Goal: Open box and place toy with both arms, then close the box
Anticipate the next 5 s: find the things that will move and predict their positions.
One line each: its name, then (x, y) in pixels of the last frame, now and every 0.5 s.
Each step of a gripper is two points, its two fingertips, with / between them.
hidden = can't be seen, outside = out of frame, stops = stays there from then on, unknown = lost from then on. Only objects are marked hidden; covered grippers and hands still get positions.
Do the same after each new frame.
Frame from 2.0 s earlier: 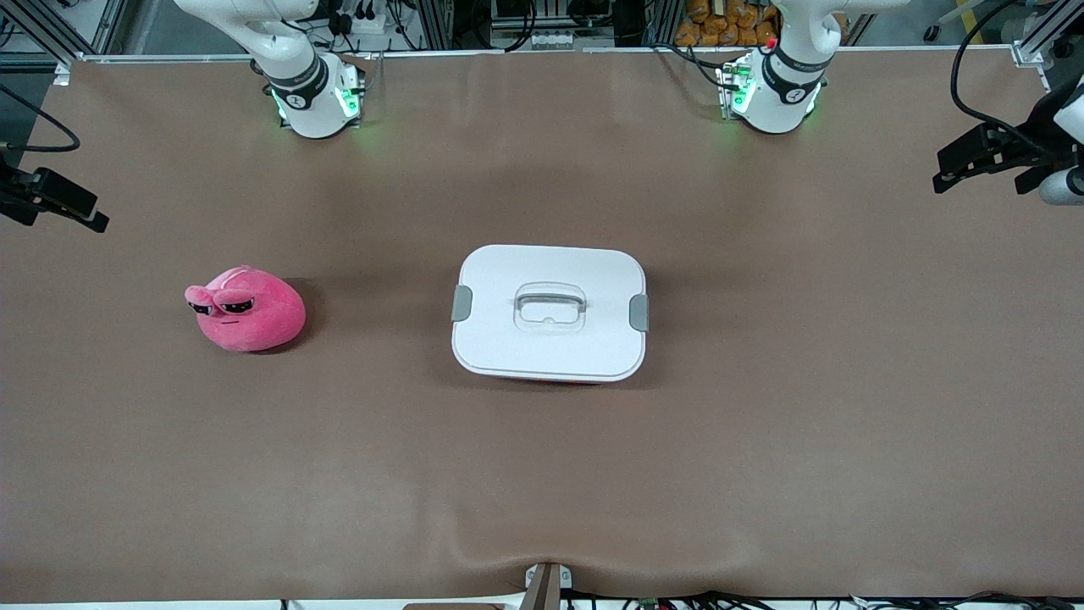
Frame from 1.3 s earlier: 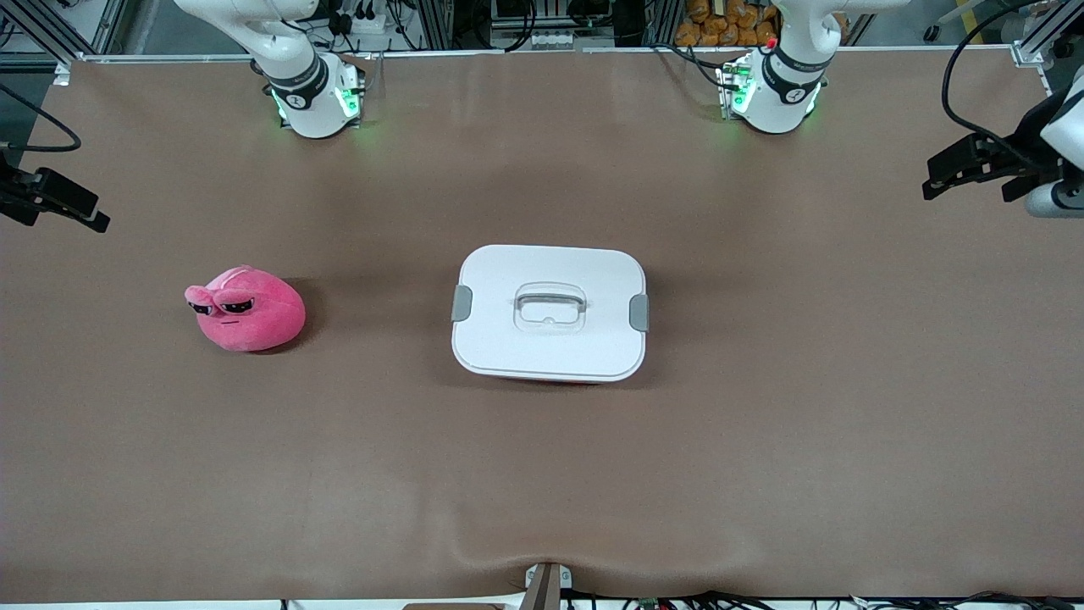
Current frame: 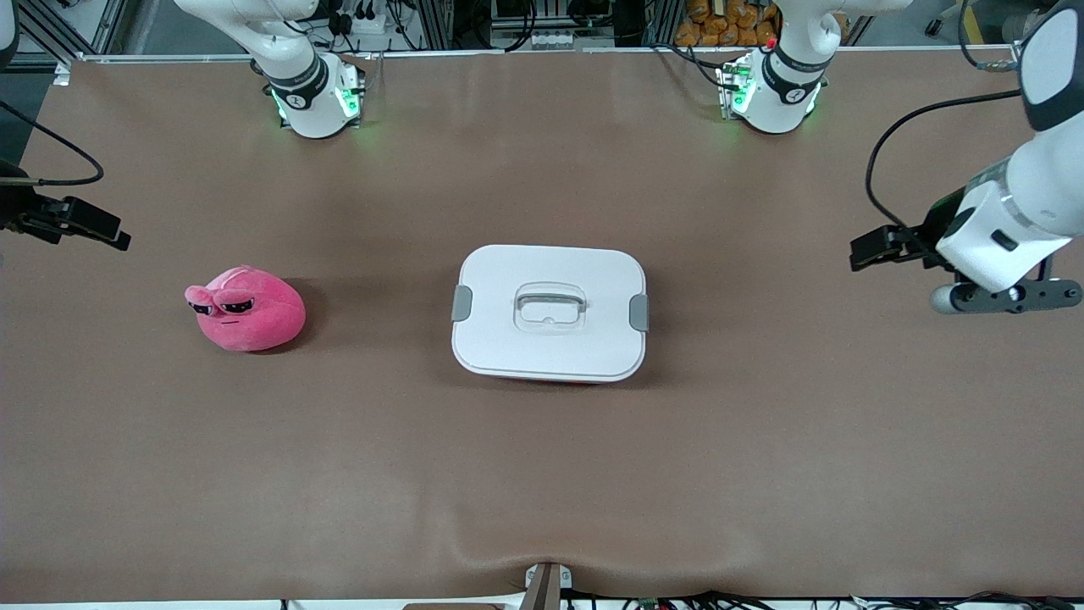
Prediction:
robot's left gripper: (856, 264)/(923, 262) (799, 281)/(859, 263) (753, 295)/(804, 264) (699, 305)/(738, 262) (652, 317)/(676, 266) (608, 317)/(624, 266) (573, 317)/(583, 267) (561, 323)/(566, 275) (551, 321)/(554, 274) (548, 319)/(550, 275) (550, 317)/(551, 282)
robot's right gripper: (61, 237)/(124, 243) (73, 244)/(135, 250) (94, 258)/(155, 263) (158, 274)/(216, 274) (173, 300)/(226, 282) (193, 306)/(232, 270) (212, 313)/(233, 266) (228, 325)/(237, 276) (236, 324)/(243, 279) (241, 308)/(243, 298) (230, 316)/(232, 309)

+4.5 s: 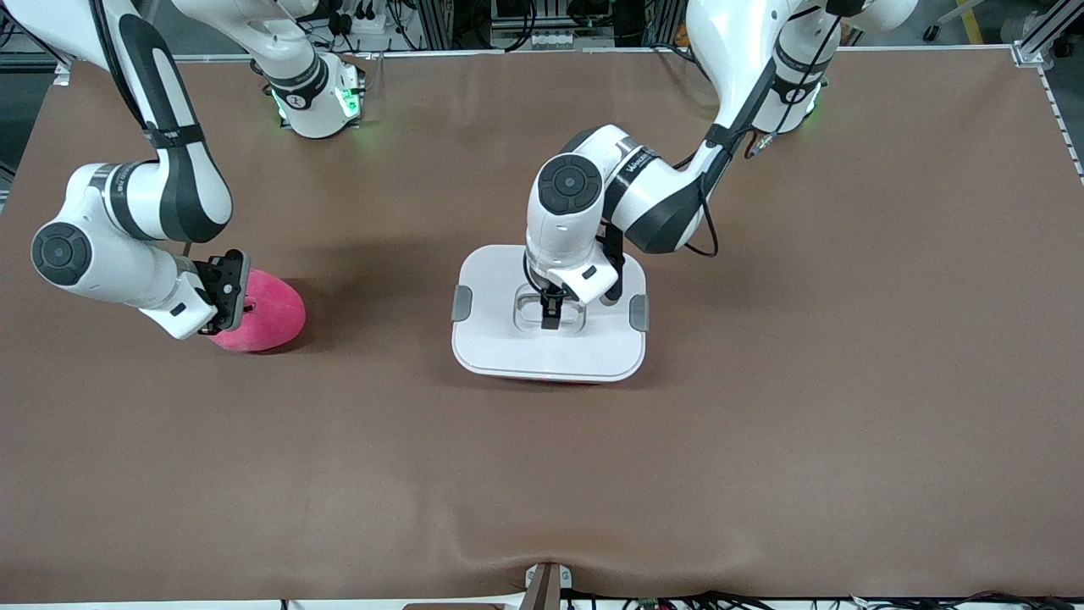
pink plush toy: (247, 308) (241, 321) (234, 334) (234, 333) (239, 335) (251, 330) (269, 319) (288, 308) (326, 295) (381, 280) (453, 296)
white box lid with handle: (549, 313) (549, 313) (549, 313) (550, 312) (550, 310) (556, 312) (568, 315) (580, 319) (619, 329) (682, 345) (714, 347)
robot's left gripper: (548, 319)/(550, 275) (550, 317)/(551, 282) (550, 310)/(550, 292) (550, 303)/(550, 299) (549, 303)/(549, 299) (549, 304)/(549, 300) (549, 304)/(549, 300) (555, 302)/(555, 298) (621, 326)/(621, 321) (690, 341)/(690, 337) (720, 343)/(721, 338)
robot's right gripper: (241, 308)/(242, 298) (230, 317)/(232, 309) (205, 332)/(209, 325) (200, 329)/(205, 322) (212, 327)/(219, 321) (213, 320)/(220, 314) (226, 313)/(234, 308) (249, 305)/(256, 300) (297, 288)/(305, 284) (358, 274)/(366, 271) (436, 288)/(444, 287)

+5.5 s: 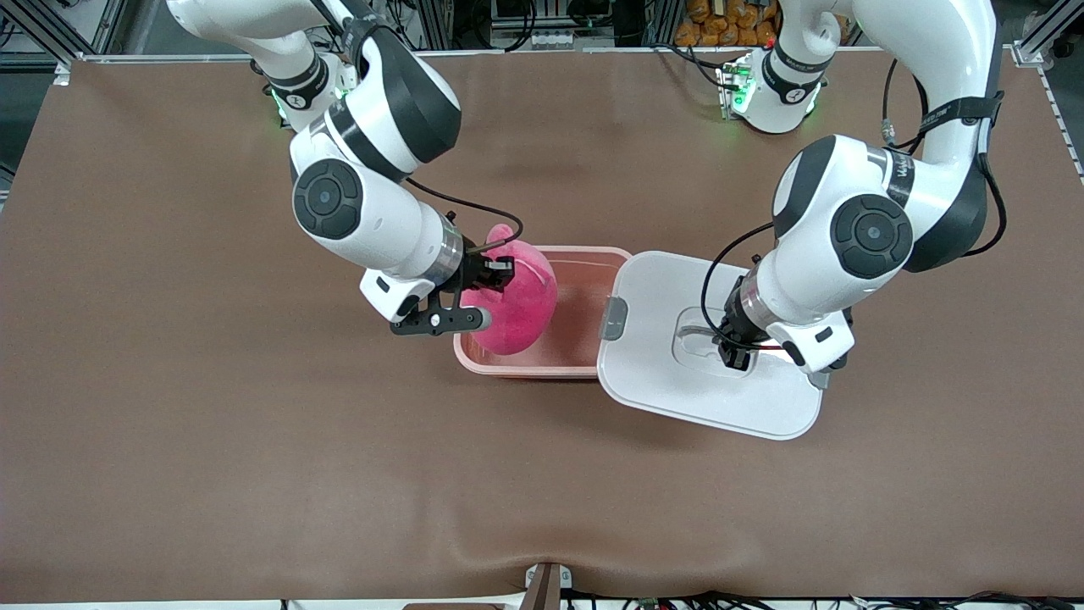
pink plush toy: (510, 295) (511, 303) (512, 310) (517, 317) (537, 318) (558, 318) (557, 319) (550, 319) stops
white box lid with handle: (713, 346) (712, 345) (712, 344) (711, 344) (711, 343) (710, 342) (710, 342) (710, 342) (710, 342) (693, 334) (676, 326)
robot's right gripper: (491, 286)/(499, 286) (496, 291)/(504, 290) (497, 302)/(505, 302) (508, 315)/(515, 315) (550, 320)/(557, 320) (576, 322)/(586, 321) (572, 324)/(606, 321) (554, 330)/(600, 327) (520, 325)/(569, 321) (449, 322)/(502, 313) (319, 336)/(374, 333)

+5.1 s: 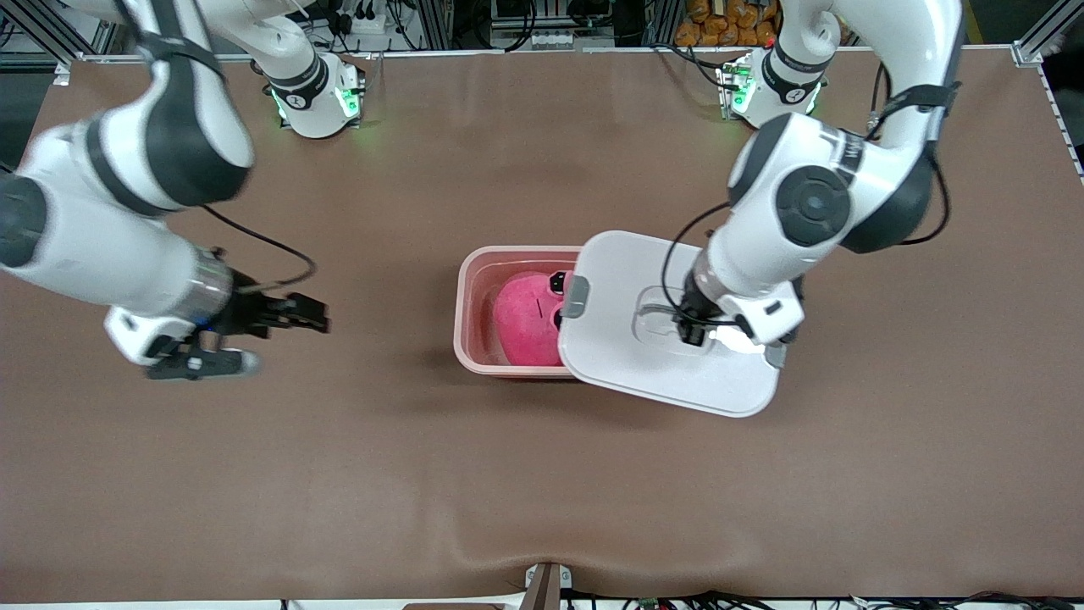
white box lid with handle: (671, 324) (615, 314) (567, 307) (554, 307) stops
robot's left gripper: (679, 320)/(680, 316) (607, 305)/(608, 301) (565, 299)/(565, 296) (549, 299)/(549, 296) (539, 297)/(539, 294) (545, 300)/(545, 296) (545, 301)/(545, 298) (547, 302)/(547, 298) (550, 303)/(550, 299) (550, 310)/(551, 293) (546, 316)/(548, 271)
robot's right gripper: (269, 331)/(324, 326) (125, 276)/(185, 268) (39, 227)/(104, 219) (78, 218)/(142, 211) stops

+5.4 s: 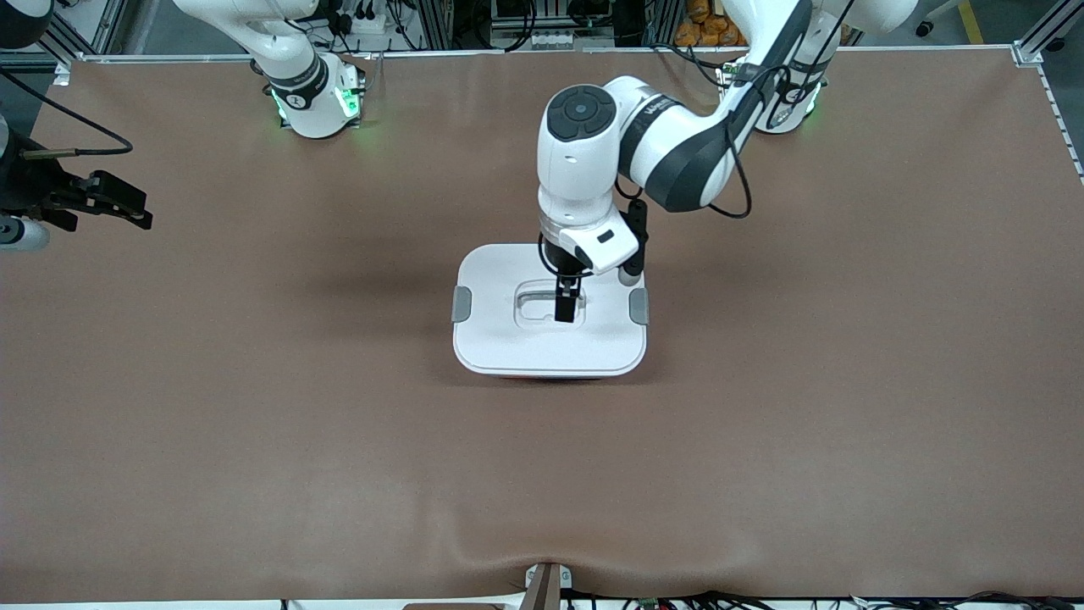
robot's left gripper: (566, 320)/(572, 273) (614, 341)/(626, 291) (670, 359)/(688, 309) (725, 363)/(751, 315) (788, 365)/(821, 320) (864, 354)/(910, 317) (912, 307)/(970, 280) (975, 227)/(1046, 211) (988, 161)/(1066, 152) (987, 185)/(1068, 185) (977, 190)/(1056, 191)

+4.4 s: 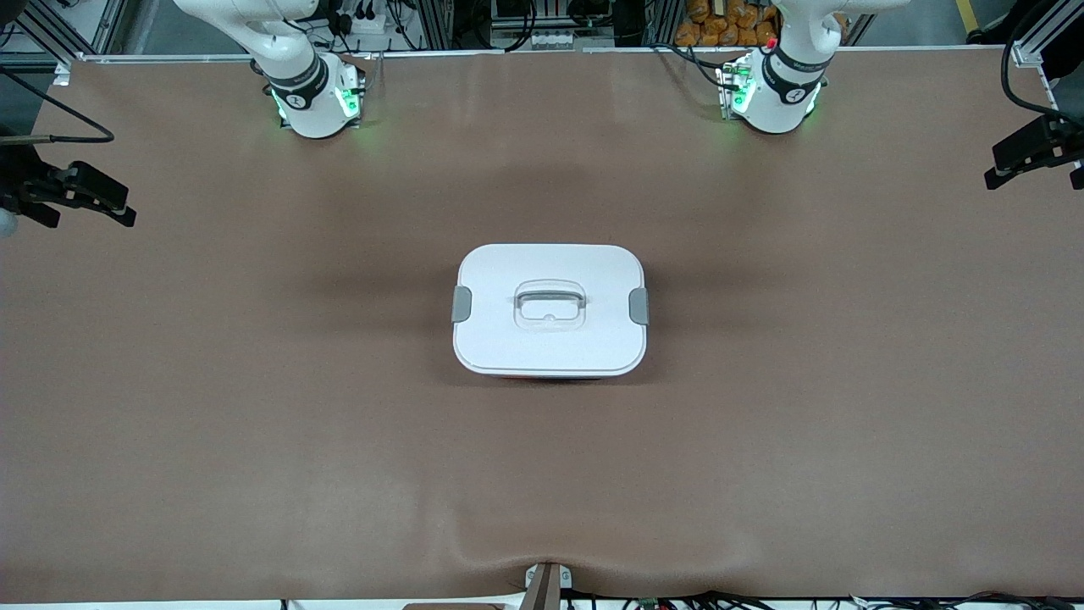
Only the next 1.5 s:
robot's left gripper: (990, 183)/(1070, 183) (978, 190)/(1057, 190) (973, 196)/(1051, 197) (969, 197)/(1047, 199)

